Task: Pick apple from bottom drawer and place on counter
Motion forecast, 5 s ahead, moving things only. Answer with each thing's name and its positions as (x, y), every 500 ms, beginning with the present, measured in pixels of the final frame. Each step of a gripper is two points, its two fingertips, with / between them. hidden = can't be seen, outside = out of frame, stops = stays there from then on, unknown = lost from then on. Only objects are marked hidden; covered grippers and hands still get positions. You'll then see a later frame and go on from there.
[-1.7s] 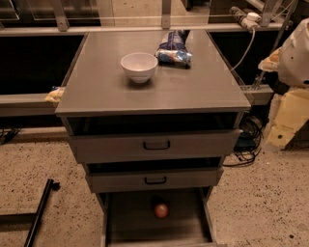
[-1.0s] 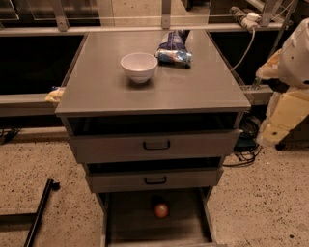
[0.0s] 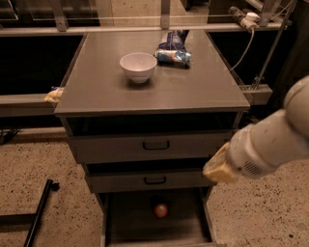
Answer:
robot gripper: (204, 168)/(203, 174) (200, 174)/(200, 180) (193, 187)/(192, 192) (182, 203)/(182, 208) (174, 201)/(173, 205) (168, 196)/(168, 200) (166, 200)/(165, 203) (163, 203)/(162, 207) (162, 206)/(162, 209) stops

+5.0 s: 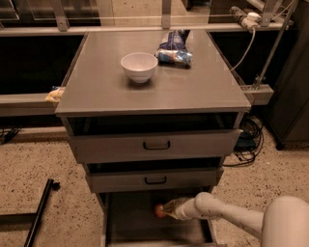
red apple: (161, 210) (161, 210) (161, 210) (161, 210) (161, 210) (161, 210) (162, 209) (165, 209) (175, 209) (185, 208) (190, 210)
robot gripper: (163, 206)/(163, 210) (165, 200)/(162, 218) (168, 194)/(161, 227) (166, 193)/(160, 227) (164, 192)/(159, 225) (162, 195)/(158, 220) (162, 197)/(160, 218) (165, 199)/(162, 218) (175, 199)/(172, 219) (184, 198)/(181, 218) (189, 199)/(186, 220)

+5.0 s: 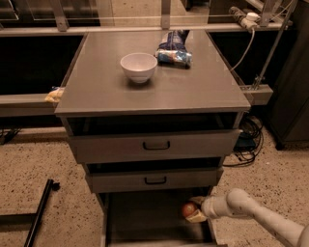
red apple: (190, 210) (206, 210) (211, 206) (211, 199) (211, 192) (212, 174) (214, 165) (215, 154) (212, 125) (211, 122) (202, 106)
robot gripper: (189, 199)/(186, 220) (206, 199)/(202, 220) (211, 194)/(208, 217) (211, 187)/(208, 211) (210, 180)/(209, 206) (209, 160)/(210, 189) (210, 150)/(212, 181) (210, 137)/(213, 170) (207, 107)/(210, 142) (205, 105)/(208, 139) (196, 89)/(200, 122)

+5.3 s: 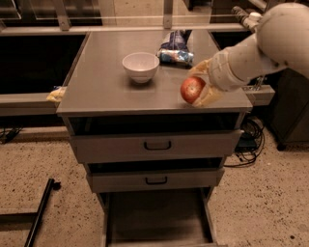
red apple: (194, 90) (182, 71) (180, 66) (179, 65) (179, 65) (179, 66) (179, 68) (193, 64) (204, 63) (218, 59) (223, 56)
robot gripper: (188, 74)/(193, 105) (176, 55)/(183, 85) (175, 50)/(180, 80) (175, 50)/(178, 79) (175, 50)/(177, 79) (176, 47)/(178, 81) (178, 37)/(182, 86) (189, 31)/(190, 90) (199, 30)/(194, 89) (216, 21)/(201, 81) (233, 18)/(209, 76)

